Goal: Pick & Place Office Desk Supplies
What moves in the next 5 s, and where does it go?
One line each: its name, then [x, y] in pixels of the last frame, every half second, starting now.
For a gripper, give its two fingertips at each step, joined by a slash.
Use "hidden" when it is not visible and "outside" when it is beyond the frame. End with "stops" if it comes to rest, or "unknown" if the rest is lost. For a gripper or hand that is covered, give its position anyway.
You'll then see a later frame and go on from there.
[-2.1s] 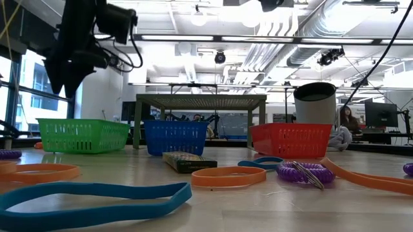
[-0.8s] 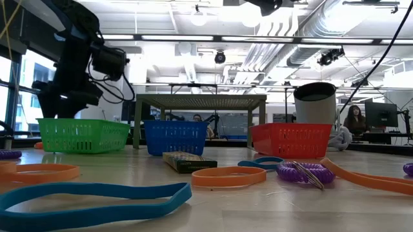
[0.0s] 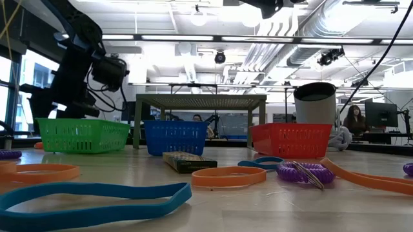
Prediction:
robot's left gripper: [37, 129]/[54, 136] [42, 130]/[53, 137] [45, 131]/[52, 137] [47, 132]/[55, 138] [56, 135]/[67, 139] [51, 139]/[64, 144] [49, 143]/[63, 148] [52, 144]/[62, 148] [58, 146]/[60, 147] [59, 137]/[59, 137] [73, 112]/[73, 112]

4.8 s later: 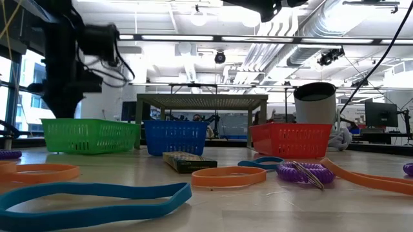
orange coil keychain: hidden hidden [92, 82] [143, 32] [179, 5] [193, 11] [201, 17] [202, 21] [204, 21] [211, 32] [221, 50]
robot's left gripper: [67, 124]/[67, 124] [71, 107]/[72, 107] [113, 56]/[113, 56] [152, 9]/[152, 9] [181, 2]/[180, 1] [191, 7]/[191, 6] [198, 12]/[198, 11] [199, 11]/[199, 10] [199, 11]/[199, 11] [199, 10]/outside [201, 15]/outside
robot's right gripper: outside outside/[212, 8] outside/[211, 8] outside/[212, 11] [215, 1]/[211, 15] outside/[210, 15] [207, 10]/[202, 24] [207, 11]/[203, 20] [208, 15]/[207, 16] [210, 20]/[209, 20] [226, 50]/[226, 50]

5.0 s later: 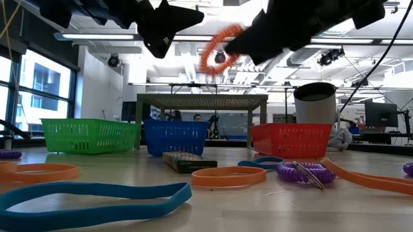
orange coil keychain: [221, 50] [274, 60] [281, 102] [280, 117] [279, 129] hidden hidden hidden hidden hidden hidden
robot's left gripper: [201, 15]/outside [195, 31]/[183, 5] [196, 31]/[183, 4] [195, 32]/[183, 5] [195, 32]/[183, 6] [190, 42]/[177, 17] [186, 41]/[171, 16] stops
robot's right gripper: [226, 50]/[226, 50] [274, 62]/[274, 62] [281, 102]/[281, 102] [279, 120]/[279, 120] [276, 123]/[281, 121] [275, 76]/[281, 93] outside outside outside outside outside

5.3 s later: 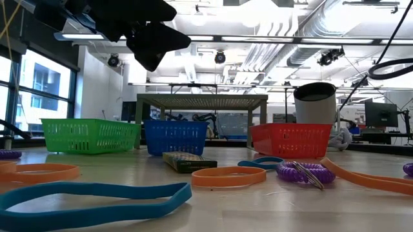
orange rubber band: hidden hidden hidden hidden [398, 35] [341, 35] [285, 36] [234, 37] [227, 40] stops
robot's left gripper: [187, 42]/[172, 17] [187, 42]/[172, 17] [187, 42]/[172, 17] [189, 44]/[176, 20] [207, 28]/[204, 7] [224, 37]/[225, 15] [225, 36]/[226, 16] [226, 33]/[226, 16] [227, 34]/[227, 16] [228, 35]/[229, 17] [228, 28]/[228, 15]
robot's right gripper: outside outside outside outside [367, 42]/[367, 42] [262, 37]/[262, 37] [241, 21]/[241, 21] [230, 24]/[230, 24] [221, 35]/[221, 35] [218, 29]/[218, 29] [219, 30]/[219, 30]

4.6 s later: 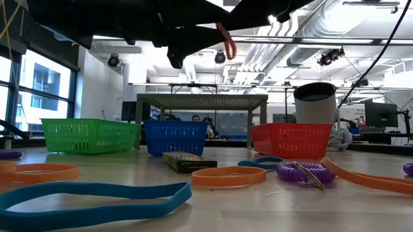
orange rubber band: [226, 41] [225, 41] [219, 42] [201, 48] [180, 67] [174, 100] [177, 118] [179, 121] hidden hidden hidden
robot's left gripper: [228, 33]/[228, 14] [228, 26]/[228, 16] [227, 20]/[227, 20] [212, 26]/[212, 26] [182, 66]/[182, 66] [177, 108]/[177, 107] [178, 120]/[178, 119] [179, 117]/[182, 114] [170, 114]/[169, 113] [98, 60]/[87, 51] outside
robot's right gripper: [218, 29]/[218, 29] [219, 30]/[219, 30] [214, 28]/[214, 28] [220, 15]/[225, 24] [225, 3]/[229, 20] [227, 8]/[230, 22] [227, 10]/[231, 23] [228, 10]/[231, 23] [228, 11]/[231, 23] [228, 8]/[230, 23] [228, 7]/[231, 23]

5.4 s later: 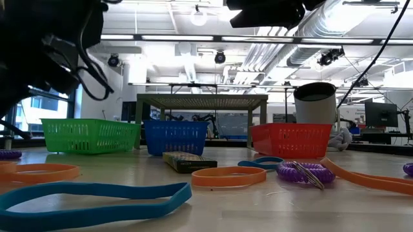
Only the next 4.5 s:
purple coil keychain: [5, 155] [5, 155] [6, 155] [6, 155] [56, 114] [153, 47] [208, 38] [210, 34] [208, 38] [209, 40]
robot's left gripper: outside outside outside outside [14, 123]/[14, 123] [164, 25]/[164, 25] [198, 35]/[198, 35] [199, 30]/[199, 30] [199, 29]/[199, 29] [204, 24]/[203, 28]
robot's right gripper: [228, 7]/[231, 23] [229, 4]/[230, 23] [229, 4]/[230, 23] [229, 4]/[230, 23] outside/[229, 19] outside/[223, 9] [210, 3]/[220, 28] [199, 24]/[209, 47] [206, 40]/[207, 41] [212, 49]/[212, 50]

